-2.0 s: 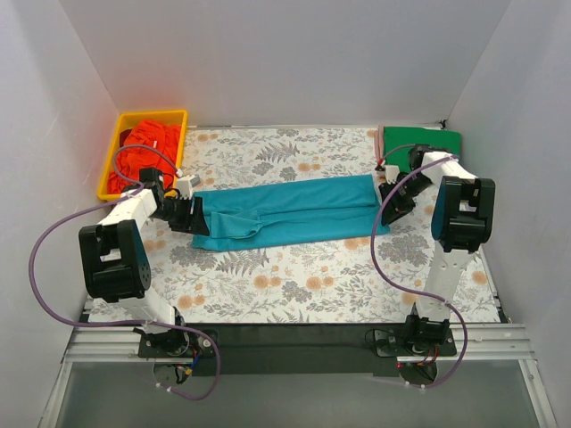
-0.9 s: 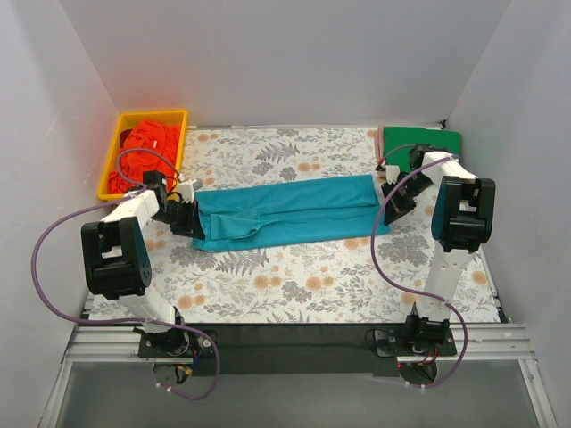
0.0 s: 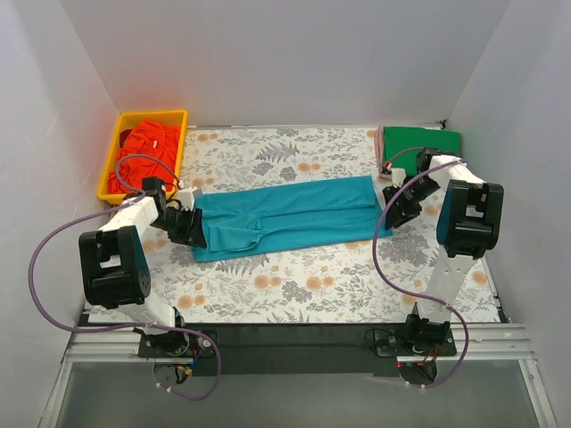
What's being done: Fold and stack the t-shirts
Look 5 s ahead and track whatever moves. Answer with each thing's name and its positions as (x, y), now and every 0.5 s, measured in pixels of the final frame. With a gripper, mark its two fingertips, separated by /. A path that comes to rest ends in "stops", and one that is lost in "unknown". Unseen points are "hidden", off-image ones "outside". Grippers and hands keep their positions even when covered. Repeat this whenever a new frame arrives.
teal t-shirt: (288, 218) (288, 218) (288, 218) (288, 218) (288, 218) (287, 218) (287, 218) (286, 220) (291, 223) (295, 226) (288, 240)
robot's left gripper: (198, 245)/(207, 246) (206, 238)/(215, 237) (211, 250)/(221, 249) (208, 253)/(219, 252) (222, 233)/(223, 233) (230, 206)/(232, 206) (225, 202)/(230, 201) (223, 215)/(236, 214) (226, 223)/(236, 222) (230, 174)/(243, 174) (235, 207)/(243, 206)
robot's right gripper: (386, 228)/(394, 227) (373, 214)/(375, 212) (365, 218)/(368, 217) (365, 221)/(368, 220) (366, 223)/(368, 222) (367, 227)/(369, 226) (367, 229)/(370, 228) (362, 223)/(365, 222) (356, 250)/(357, 249) (324, 241)/(325, 239) (333, 256)/(333, 256)

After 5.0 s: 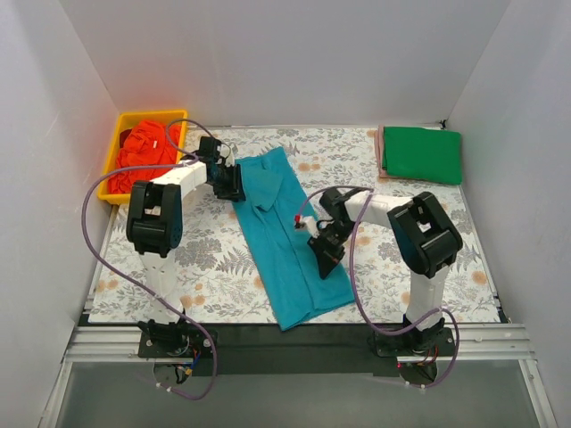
teal t-shirt: (289, 240) (280, 239) (280, 239) (282, 220) (279, 205) (278, 204) (278, 204) (277, 204) (277, 204) (277, 204) (278, 209)
robot's left gripper: (238, 200)/(246, 199) (241, 194)/(252, 194) (249, 220)/(254, 220) (255, 206)/(258, 206) (244, 188)/(259, 187) (225, 177)/(245, 196) (238, 258)/(245, 280) (241, 260)/(245, 283) (245, 269)/(246, 283) (244, 274)/(245, 276) (245, 271)/(245, 274)
robot's right gripper: (321, 278)/(321, 278) (309, 219)/(310, 218) (301, 217)/(302, 217) (300, 200)/(301, 200) (301, 186)/(306, 184) (304, 203)/(309, 189) (313, 281)/(313, 270) (312, 282)/(312, 270) (307, 273)/(307, 272) (309, 274)/(309, 274) (316, 273)/(316, 273)

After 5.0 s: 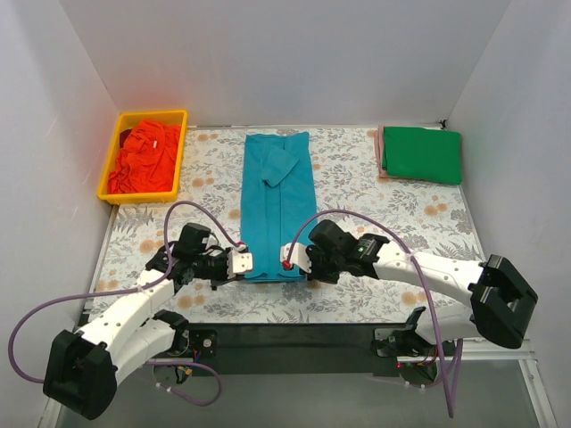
teal t-shirt: (278, 210) (278, 196) (278, 188) (277, 185) (277, 185) (277, 185) (277, 184) (278, 190) (278, 227) (277, 242) (276, 244)
robot's left gripper: (244, 276)/(244, 279) (244, 225)/(245, 227) (245, 193)/(246, 195) (240, 175)/(247, 190) (238, 201)/(245, 215) (244, 226)/(249, 240) (248, 228)/(249, 230) (248, 215)/(249, 217) (246, 258)/(246, 260) (244, 227)/(244, 229) (242, 231)/(243, 232)
robot's right gripper: (314, 276)/(314, 276) (313, 233)/(313, 233) (308, 195)/(308, 195) (307, 192)/(312, 173) (308, 200)/(311, 191) (310, 237)/(311, 228) (310, 228)/(310, 228) (313, 217)/(313, 217) (320, 273)/(320, 273) (306, 229)/(306, 229) (304, 227)/(304, 227)

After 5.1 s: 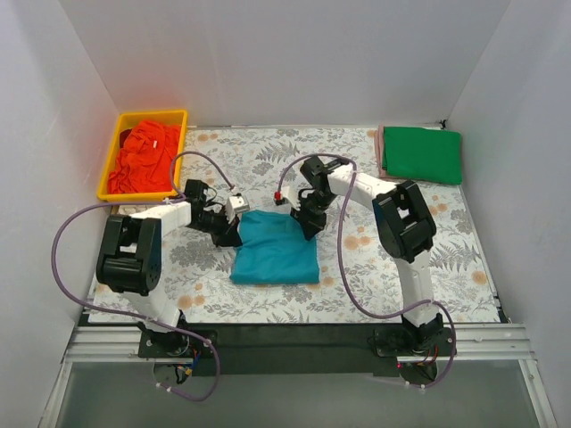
teal t-shirt: (276, 249) (277, 279) (277, 279) (277, 279) (277, 278) (278, 274) (280, 265) (280, 269) (283, 285) stops
robot's left gripper: (242, 244)/(243, 245) (247, 246)/(249, 259) (273, 252)/(274, 265) (277, 264)/(277, 272) (278, 267)/(278, 269) (284, 246)/(284, 248) (287, 228)/(287, 230) (285, 252)/(285, 254) (289, 270)/(289, 272) (290, 263)/(289, 266) (297, 248)/(297, 250)
robot's right gripper: (307, 239)/(307, 239) (301, 242)/(302, 239) (284, 244)/(284, 243) (279, 253)/(279, 253) (278, 254)/(279, 254) (278, 253)/(279, 253) (279, 253)/(279, 253) (283, 248)/(284, 247) (289, 242)/(290, 242) (285, 259)/(285, 259) (284, 258)/(284, 258)

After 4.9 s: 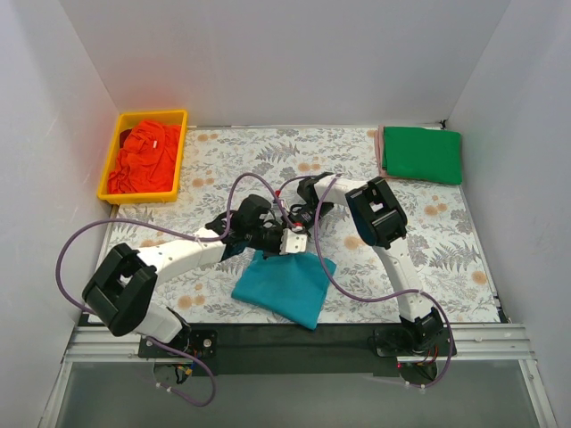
teal t-shirt: (285, 285) (285, 284) (286, 280) (286, 277) (286, 277) (286, 278) (288, 277) (293, 268) (299, 251) stops
robot's left gripper: (296, 249)/(296, 252) (297, 243)/(296, 251) (284, 223)/(287, 235) (261, 227)/(269, 233) (264, 231)/(271, 234) (266, 233)/(269, 234) (268, 230)/(269, 231) (266, 228)/(267, 228) (257, 214)/(264, 215) (278, 229)/(283, 230) (286, 271)/(291, 268)
robot's right gripper: (284, 258)/(284, 258) (285, 258)/(286, 258) (294, 226)/(298, 222) (323, 250)/(328, 246) (324, 259)/(328, 256) (328, 265)/(330, 264) (333, 264)/(333, 264) (337, 258)/(337, 258) (332, 222)/(337, 216) (309, 234)/(311, 232) (309, 285)/(309, 285)

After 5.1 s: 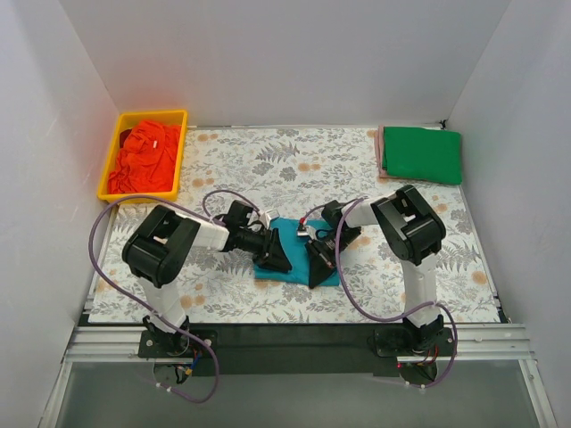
teal t-shirt: (298, 251) (291, 248) (284, 244) (274, 239) (274, 239) (276, 236) (280, 231) stops
robot's left gripper: (286, 270)/(291, 268) (275, 256)/(281, 254) (271, 268)/(276, 265) (257, 266)/(262, 260) (257, 227)/(261, 225) (249, 213)/(253, 207) (238, 186)/(246, 185) (283, 218)/(290, 235) (305, 246)/(307, 261) (318, 250)/(319, 258) (319, 252)/(319, 254)
robot's right gripper: (310, 287)/(310, 287) (320, 276)/(321, 276) (295, 270)/(296, 269) (307, 277)/(308, 277) (295, 229)/(297, 226) (297, 211)/(298, 211) (302, 182)/(309, 181) (349, 173)/(361, 173) (361, 209)/(374, 222) (359, 219)/(371, 235) (346, 227)/(357, 241)

